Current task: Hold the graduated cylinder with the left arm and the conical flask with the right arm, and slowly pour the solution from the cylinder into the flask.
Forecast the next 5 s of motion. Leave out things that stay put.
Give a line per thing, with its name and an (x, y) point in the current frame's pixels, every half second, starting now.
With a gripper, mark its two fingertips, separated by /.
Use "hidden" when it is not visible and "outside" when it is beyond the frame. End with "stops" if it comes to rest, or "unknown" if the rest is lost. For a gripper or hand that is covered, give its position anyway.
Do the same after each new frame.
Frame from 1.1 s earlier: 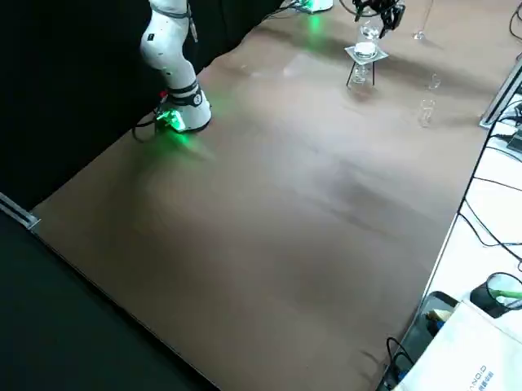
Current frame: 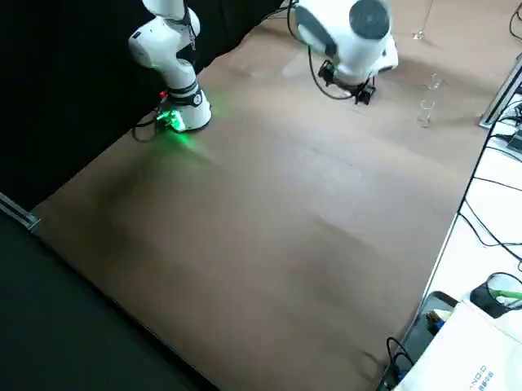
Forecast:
clear glass conical flask: hidden hidden hidden hidden (299, 169) (298, 170) (298, 170) (298, 170) (292, 174) stops
robot's right gripper: (355, 101)/(329, 86) (340, 138)/(314, 125) (326, 164)/(301, 152) (316, 169)/(293, 159) (306, 176)/(284, 166) (306, 175)/(284, 166) (309, 176)/(287, 166) (308, 178)/(286, 168) (303, 182)/(281, 171) (303, 182)/(281, 171) (294, 198)/(272, 186)

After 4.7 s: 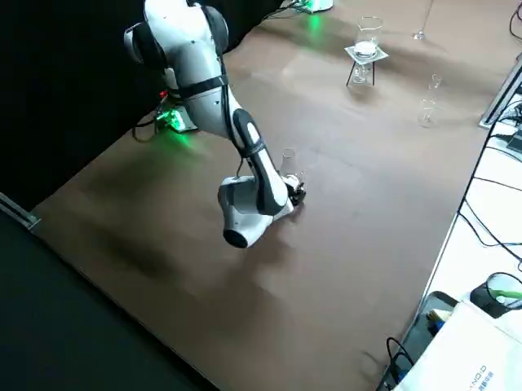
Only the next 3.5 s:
robot's right gripper: (302, 185)/(280, 174) (283, 213)/(262, 199) (287, 215)/(265, 197) (311, 169)/(290, 144) (326, 128)/(313, 99) (332, 83)/(331, 55) (324, 51)/(332, 27) (310, 55)/(321, 33)

